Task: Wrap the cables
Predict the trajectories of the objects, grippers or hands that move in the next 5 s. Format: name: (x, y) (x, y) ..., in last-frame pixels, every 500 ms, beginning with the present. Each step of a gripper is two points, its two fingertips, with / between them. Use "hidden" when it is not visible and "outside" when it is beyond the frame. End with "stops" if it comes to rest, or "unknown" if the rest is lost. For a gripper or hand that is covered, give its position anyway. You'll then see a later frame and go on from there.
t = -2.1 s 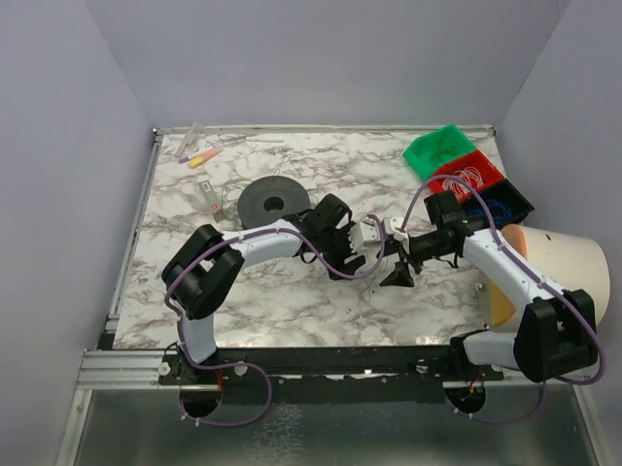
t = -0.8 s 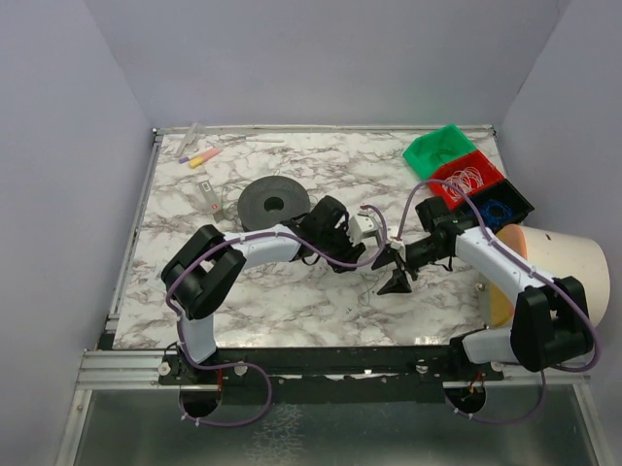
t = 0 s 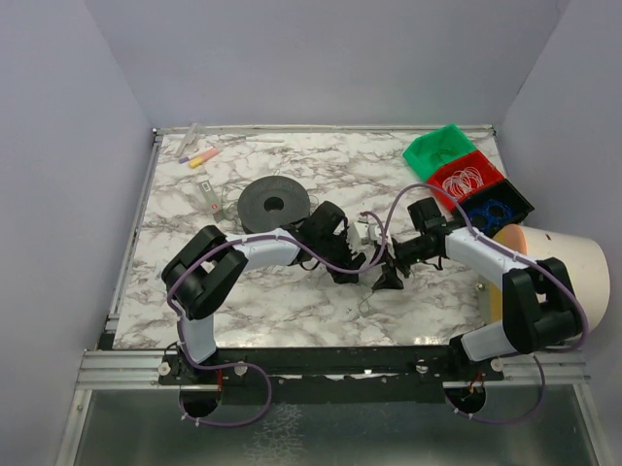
thin green wire: (365, 281) (369, 281) (369, 280) (369, 280) (369, 280) (369, 271) (370, 265) stops
robot's left gripper: (352, 265)/(359, 281) (349, 267)/(355, 282) (349, 260)/(357, 272) (350, 256)/(359, 268) (349, 257)/(358, 268) (353, 244)/(362, 259) (354, 236)/(358, 255) (352, 235)/(356, 254) (358, 245)/(360, 266) (356, 254)/(357, 274) (358, 259)/(359, 278)
robot's right gripper: (372, 288)/(369, 267) (368, 288)/(365, 269) (370, 293)/(365, 274) (372, 291)/(368, 271) (368, 287)/(367, 284) (366, 265)/(366, 265) (370, 262)/(370, 262) stops

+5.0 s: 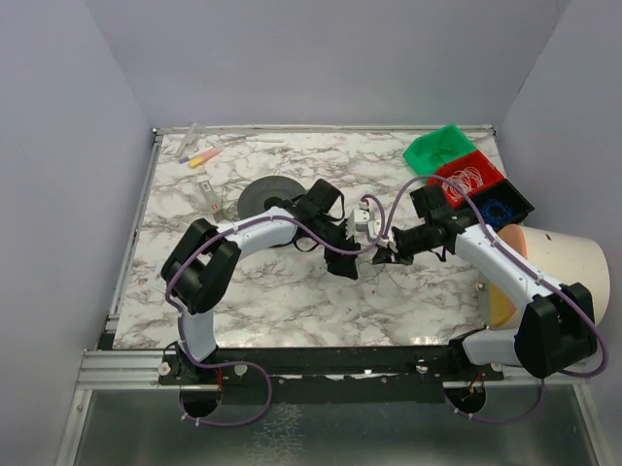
thin green wire: (373, 267) (373, 265) (374, 256) (374, 249) (368, 251) (366, 256) (375, 250) (371, 255) (370, 253) (375, 244) (377, 241)
robot's left gripper: (358, 259)/(359, 278) (361, 267)/(362, 269) (361, 265)/(361, 267) (369, 273)/(370, 276) (338, 204)/(343, 217) (363, 235)/(368, 250) (359, 248)/(362, 264) (361, 247)/(363, 262) (368, 213)/(374, 230) (367, 238)/(372, 254) (363, 253)/(364, 266)
robot's right gripper: (372, 261)/(372, 261) (373, 257)/(373, 257) (376, 244)/(376, 244) (376, 233)/(376, 233) (372, 243)/(372, 243) (372, 245)/(372, 245) (379, 235)/(379, 235) (381, 239)/(381, 239) (376, 236)/(376, 236) (378, 225)/(378, 225) (384, 213)/(384, 213)

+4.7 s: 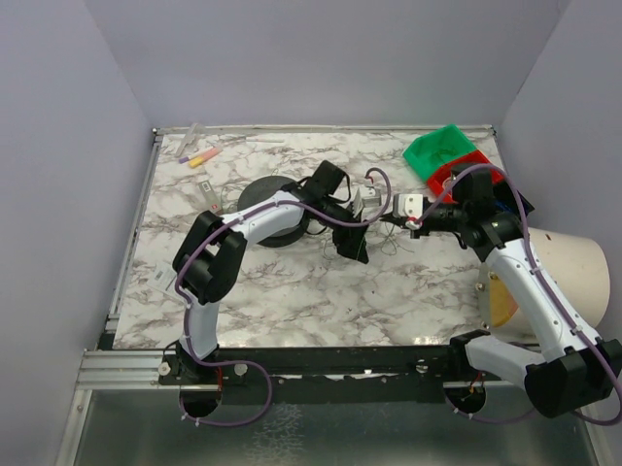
robot's left gripper: (367, 246)/(369, 262) (362, 245)/(363, 258) (361, 226)/(364, 239) (366, 218)/(367, 236) (361, 228)/(359, 243) (366, 237)/(364, 248) (367, 245)/(367, 245) (367, 243)/(366, 247) (368, 239)/(367, 244) (372, 226)/(373, 239) (380, 233)/(381, 250)
robot's right gripper: (380, 217)/(380, 217) (382, 225)/(382, 225) (379, 235)/(379, 235) (376, 230)/(376, 230) (379, 233)/(379, 233) (377, 233)/(377, 233) (378, 232)/(378, 232) stops

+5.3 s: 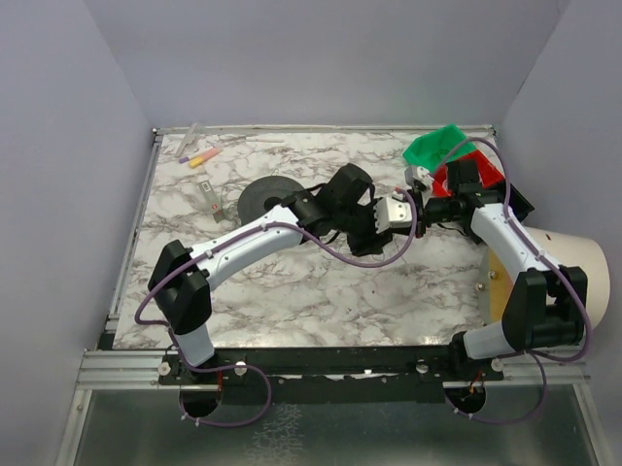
thin green wire: (386, 248) (386, 247) (389, 243) (390, 239) (389, 239) (390, 237) (391, 235) (392, 231) (386, 218) (382, 208) (383, 207)
robot's left gripper: (380, 234)/(382, 251) (377, 233)/(382, 255) (378, 231)/(387, 252) (382, 237)/(393, 254) (382, 236)/(392, 247) (380, 231)/(391, 245) (377, 224)/(392, 243) (383, 228)/(393, 240) (367, 213)/(367, 213) (345, 196)/(345, 196) (321, 176)/(341, 187)
robot's right gripper: (378, 228)/(378, 228) (379, 226)/(379, 226) (381, 224)/(381, 224) (386, 216)/(386, 216) (387, 212)/(387, 212) (392, 207)/(392, 207) (394, 207)/(394, 207) (394, 207)/(394, 207) (401, 205)/(401, 205) (416, 193)/(416, 193) (416, 194)/(416, 194)

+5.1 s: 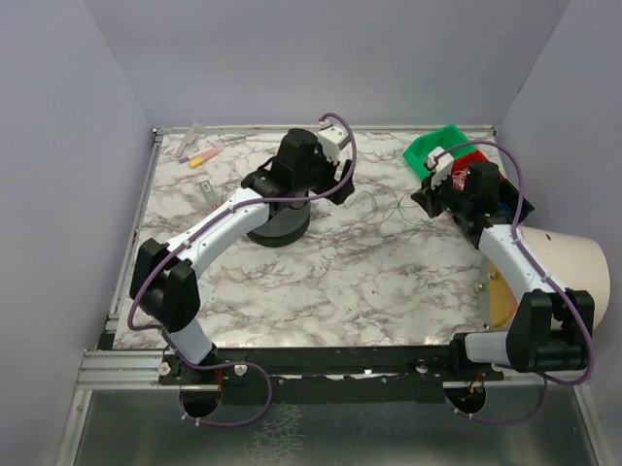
thin green wire: (384, 207) (400, 219) (391, 213) (366, 197) (362, 202) (377, 227) (384, 235) (377, 233) (375, 233) (374, 232) (380, 249)
robot's left gripper: (331, 174)/(353, 189) (383, 201)/(401, 217) (384, 207)/(384, 207) (340, 165)/(340, 165) (324, 157)/(326, 157) (317, 154)/(337, 158) (371, 223)/(385, 245) (366, 224)/(382, 245) (362, 219)/(375, 234) (353, 212)/(366, 223) (356, 213)/(368, 223)
robot's right gripper: (413, 195)/(413, 195) (407, 199)/(407, 199) (408, 199)/(408, 199) (410, 197)/(410, 197) (398, 212)/(398, 212) (393, 224)/(393, 224) (390, 228)/(390, 228) (391, 227)/(391, 227) (390, 225)/(390, 225) (390, 223)/(390, 223) (390, 232)/(390, 232)

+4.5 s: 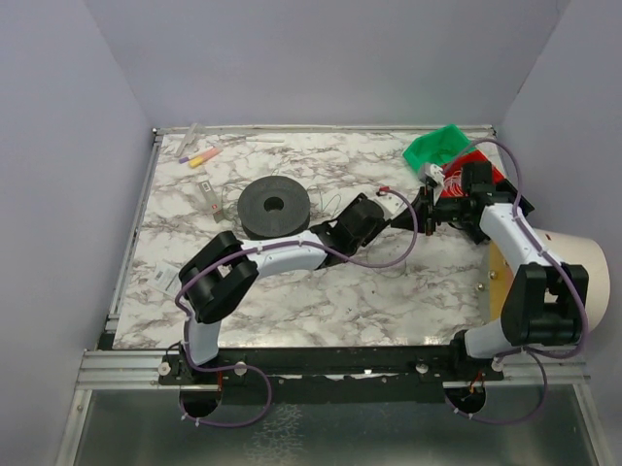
thin green wire: (374, 232) (380, 249) (381, 253) (381, 254) (382, 258) (379, 245) (350, 217) (354, 208) (357, 206) (357, 214) (346, 202)
robot's left gripper: (353, 212)/(366, 223) (356, 213)/(368, 224) (367, 213)/(381, 235) (379, 244)/(387, 264) (382, 255)/(382, 255) (367, 222)/(367, 222) (356, 179)/(356, 179) (348, 173)/(348, 173) (353, 181)/(353, 181) stops
robot's right gripper: (390, 223)/(390, 223) (390, 232)/(390, 232) (393, 231)/(393, 231) (393, 231)/(393, 231) (396, 230)/(396, 230) (399, 234)/(399, 234) (385, 253)/(385, 253) (400, 228)/(400, 228) (405, 222)/(409, 215) (408, 256)/(405, 230) (387, 238)/(391, 209)

